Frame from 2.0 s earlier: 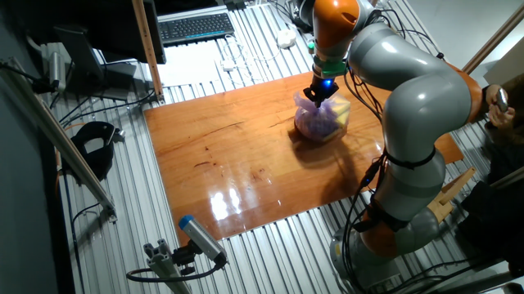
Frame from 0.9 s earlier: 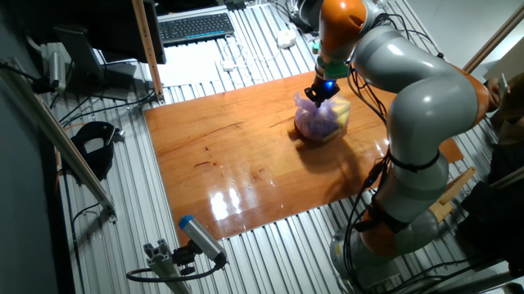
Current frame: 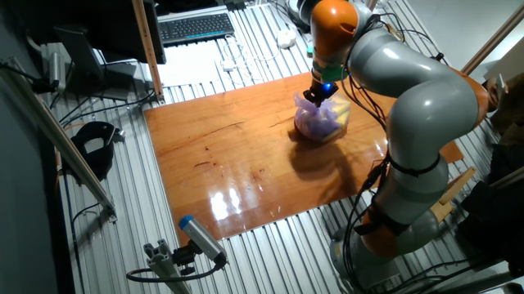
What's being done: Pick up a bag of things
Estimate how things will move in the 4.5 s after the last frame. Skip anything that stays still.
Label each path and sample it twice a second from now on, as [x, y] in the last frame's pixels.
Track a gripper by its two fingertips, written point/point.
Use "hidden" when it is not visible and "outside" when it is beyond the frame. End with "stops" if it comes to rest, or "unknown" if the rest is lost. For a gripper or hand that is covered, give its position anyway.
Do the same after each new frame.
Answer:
gripper: [316, 105]/[316, 105] [317, 104]/[324, 102] [317, 99]/[332, 96] [310, 96]/[331, 94] [309, 100]/[329, 98] [308, 107]/[327, 105] [311, 108]/[322, 105] [314, 106]/[318, 105] [317, 101]/[318, 101] [323, 99]/[325, 98]

